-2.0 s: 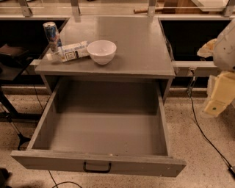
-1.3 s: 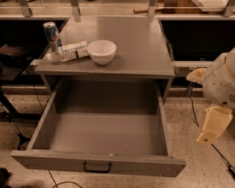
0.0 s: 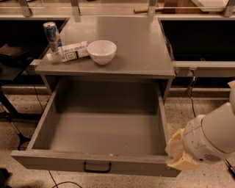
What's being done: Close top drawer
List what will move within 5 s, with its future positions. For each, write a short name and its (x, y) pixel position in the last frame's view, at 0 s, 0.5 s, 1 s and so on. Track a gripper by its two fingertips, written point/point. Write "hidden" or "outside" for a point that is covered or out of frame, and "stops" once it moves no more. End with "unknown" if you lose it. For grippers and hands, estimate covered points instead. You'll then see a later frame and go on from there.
grey drawer with black handle: (103, 127) (103, 127) (103, 127) (103, 127) (103, 127) (103, 127) (103, 123) (104, 117) (104, 111) (105, 106) (105, 104)
robot gripper with yellow fingers: (167, 149)/(168, 164) (155, 160)/(155, 166) (147, 167)/(147, 171) (142, 171)/(142, 176) (138, 175)/(139, 180) (135, 176)/(135, 182) (132, 166)/(133, 184) (130, 152)/(131, 186) (128, 138)/(130, 187) (125, 131)/(125, 181) (122, 129)/(120, 172)

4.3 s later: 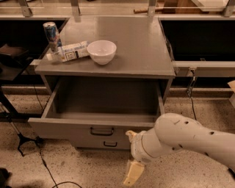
grey drawer with black handle: (105, 106) (105, 105) (105, 104) (105, 104) (105, 104) (105, 104) (105, 102) (106, 100) (106, 95) stops
robot gripper with yellow fingers: (127, 133)/(127, 184) (123, 129)/(121, 175) (121, 130)/(117, 167) (119, 139)/(117, 154) (119, 139)/(118, 145) (119, 135)/(118, 138) (118, 131)/(117, 134) (119, 125)/(116, 137) (125, 111)/(115, 150) (123, 113)/(114, 146) (120, 120)/(115, 139)

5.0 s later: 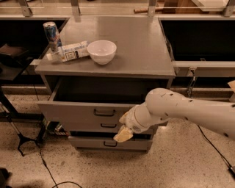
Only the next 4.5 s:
grey drawer with black handle: (106, 95) (106, 95) (106, 95) (106, 95) (106, 94) (107, 92) (107, 89) (108, 87) stops
robot gripper with yellow fingers: (120, 120)/(115, 139) (116, 122)/(115, 129) (115, 117)/(114, 120) (114, 114)/(113, 117) (114, 113)/(113, 116) (115, 109)/(112, 119) (119, 100)/(109, 130) (120, 99)/(109, 129) (119, 97)/(109, 127) (119, 96)/(108, 125)

